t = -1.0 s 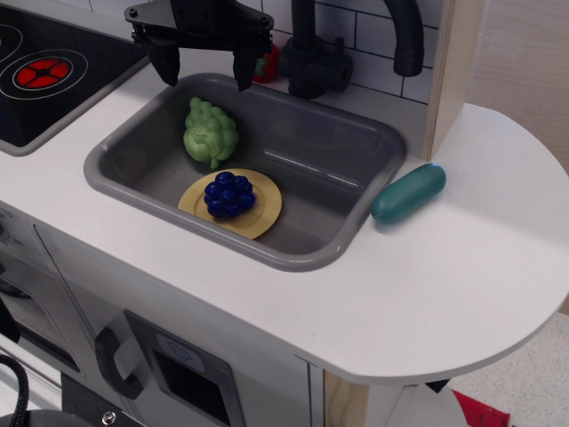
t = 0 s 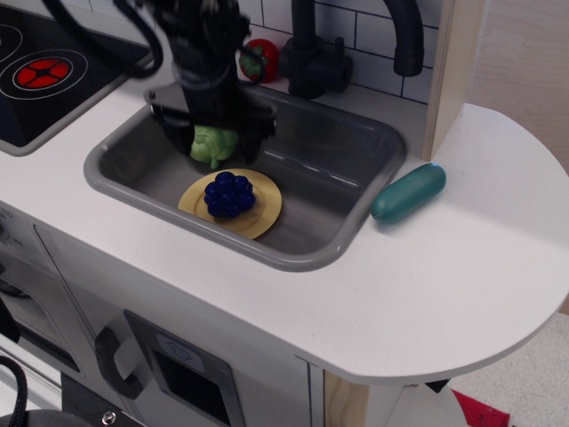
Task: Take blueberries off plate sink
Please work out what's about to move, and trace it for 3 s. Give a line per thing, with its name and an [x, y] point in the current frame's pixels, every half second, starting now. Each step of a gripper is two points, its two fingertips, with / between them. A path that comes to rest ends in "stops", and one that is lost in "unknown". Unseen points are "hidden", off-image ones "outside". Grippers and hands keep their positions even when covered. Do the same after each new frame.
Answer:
dark blue toy blueberries: [229, 195] [226, 193] [221, 191] [232, 184] [273, 158] [318, 182] [318, 193]
black robot gripper: [184, 154]/[250, 161] [192, 181]/[250, 188] [196, 199]/[246, 206] [206, 192]/[257, 195] [245, 166]/[298, 167] [292, 191]/[348, 188] [289, 196]/[354, 192]

